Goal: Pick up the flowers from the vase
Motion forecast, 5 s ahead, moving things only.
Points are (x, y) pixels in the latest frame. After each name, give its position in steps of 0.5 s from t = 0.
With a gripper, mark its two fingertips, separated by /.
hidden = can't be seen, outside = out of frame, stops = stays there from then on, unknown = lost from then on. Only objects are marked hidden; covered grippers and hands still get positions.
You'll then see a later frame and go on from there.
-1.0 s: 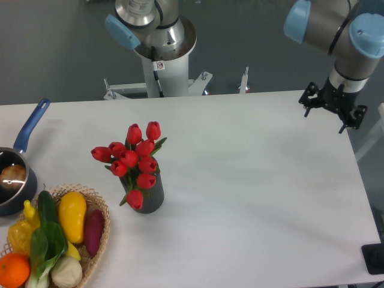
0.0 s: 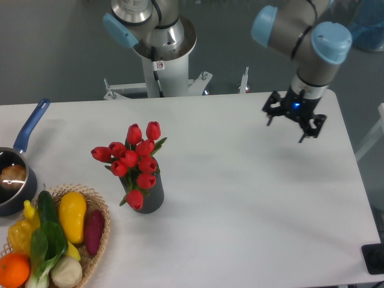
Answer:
red tulip bouquet: (133, 163) (133, 163) (133, 163) (133, 163) (133, 163) (133, 163) (131, 165) (133, 165) (140, 158) (166, 139) (218, 123)
gripper: (302, 137)/(273, 122) (264, 147)/(233, 130) (226, 155)/(195, 133) (199, 161)/(171, 137) (170, 167)/(146, 139) (155, 173)/(134, 147) (143, 165)/(141, 163) (144, 161)/(144, 160) (148, 152)/(148, 152) (163, 132)/(163, 132) (202, 115)/(202, 115)

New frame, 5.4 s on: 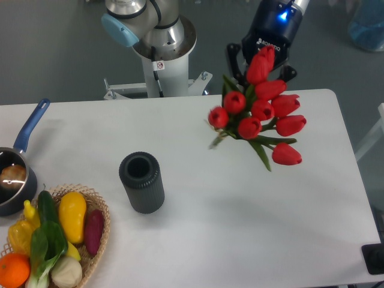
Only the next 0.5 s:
red tulip bouquet: (258, 112) (273, 125)
gripper: (244, 108)/(243, 108) (269, 114)/(269, 114)

